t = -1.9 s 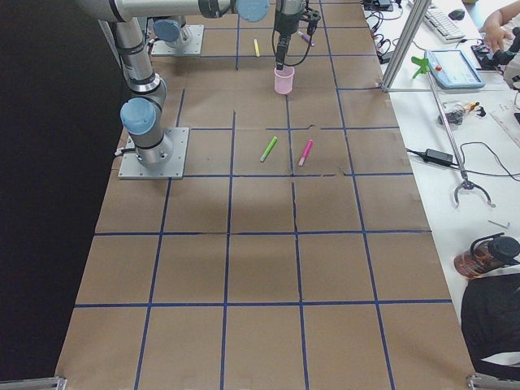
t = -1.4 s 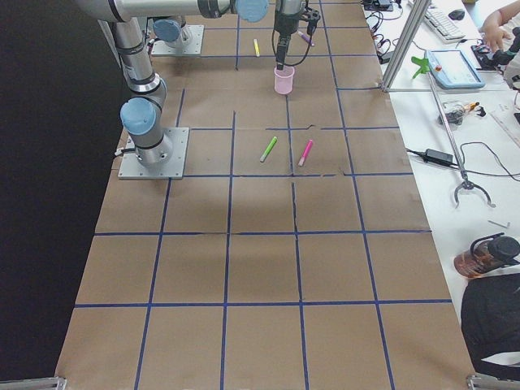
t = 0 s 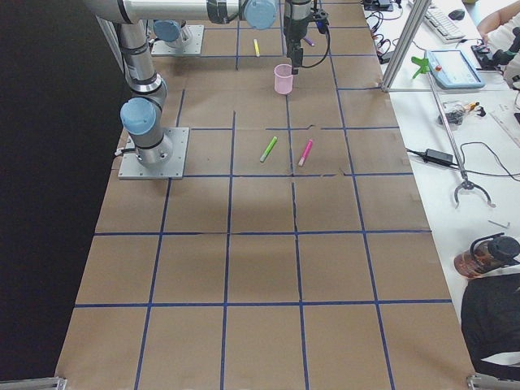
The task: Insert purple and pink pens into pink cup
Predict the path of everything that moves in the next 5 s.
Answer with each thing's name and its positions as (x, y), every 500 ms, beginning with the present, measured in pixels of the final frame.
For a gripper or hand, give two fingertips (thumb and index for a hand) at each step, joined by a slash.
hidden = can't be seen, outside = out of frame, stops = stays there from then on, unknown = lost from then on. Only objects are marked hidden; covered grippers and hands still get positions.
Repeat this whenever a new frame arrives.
robot's left gripper: outside outside outside outside outside outside (296, 6)/(282, 11) (303, 22)/(290, 27) (308, 31)/(295, 37) (314, 37)/(301, 43) (313, 40)/(304, 44)
robot's right gripper: (290, 59)/(295, 74) (299, 77)/(310, 92) (307, 91)/(327, 103) (302, 108)/(323, 120) (299, 123)/(318, 135) (295, 135)/(314, 147) (299, 143)/(318, 153) (300, 145)/(317, 155) (299, 146)/(317, 156) (301, 148)/(316, 156) (304, 151)/(312, 155)

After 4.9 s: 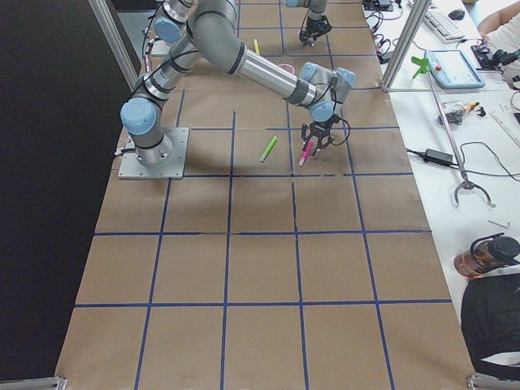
pink pen: (305, 153) (307, 152) (311, 148) (315, 142) (318, 130) (318, 99) (315, 76) (304, 74) (299, 73) (295, 74) (290, 74)
purple pen: (305, 38) (307, 38) (304, 34) (298, 28) (293, 26) (292, 38) (291, 50) (290, 63) (288, 69) (287, 74) (285, 78)
robot's left gripper: (313, 39)/(304, 44) (310, 42)/(307, 43) (313, 39)/(310, 41) (307, 31)/(304, 32) (296, 27)/(293, 28) (298, 33)/(294, 35) (294, 48)/(290, 49) (295, 62)/(291, 63) (292, 68)/(288, 69) (292, 70)/(286, 72) (296, 63)/(280, 67)
robot's right gripper: (304, 151)/(313, 156) (306, 153)/(310, 155) (307, 153)/(310, 154) (310, 149)/(313, 151) (318, 132)/(322, 133) (320, 97)/(324, 98) (314, 74)/(318, 74) (302, 73)/(307, 73) (290, 73)/(295, 73) stops

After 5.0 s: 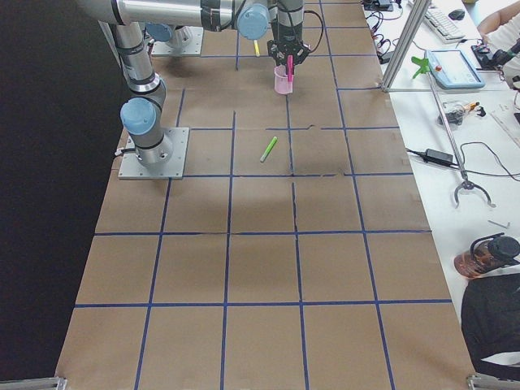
pink pen: (290, 74) (290, 71) (290, 68) (290, 64) (291, 51) (289, 55) (286, 66) (284, 73) stops
human hand: (487, 40)/(484, 43) (487, 40)/(484, 43) (487, 40)/(484, 43) (487, 40)/(484, 43) (487, 40)/(484, 43) (490, 38)/(490, 42) (493, 36)/(498, 41) (496, 37)/(501, 42) (498, 41)/(497, 47) (500, 46)/(493, 52) (501, 47)/(493, 53)
robot's left gripper: (296, 62)/(279, 66) (293, 40)/(277, 43) (285, 22)/(274, 27) (280, 10)/(278, 19) outside/(277, 7) outside outside stops
robot's right gripper: (287, 74)/(292, 73) (287, 74)/(291, 73) (286, 72)/(290, 72) (288, 62)/(293, 62) (292, 47)/(295, 48) (285, 45)/(289, 45) (284, 54)/(287, 55) (282, 61)/(285, 62) (279, 50)/(294, 54) (282, 34)/(300, 44) (286, 44)/(295, 61)

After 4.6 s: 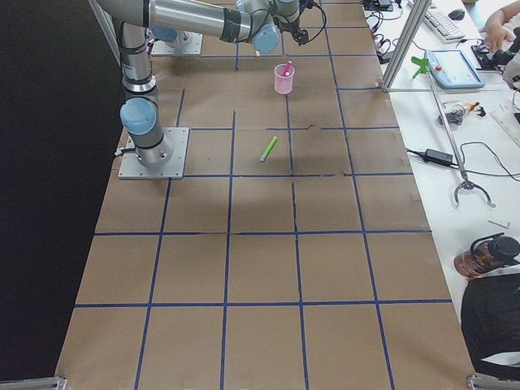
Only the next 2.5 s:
robot's right gripper: (283, 33)/(300, 45) (285, 48)/(292, 66) (277, 51)/(275, 68) (273, 51)/(271, 66) (280, 53)/(277, 69) (280, 50)/(278, 66)

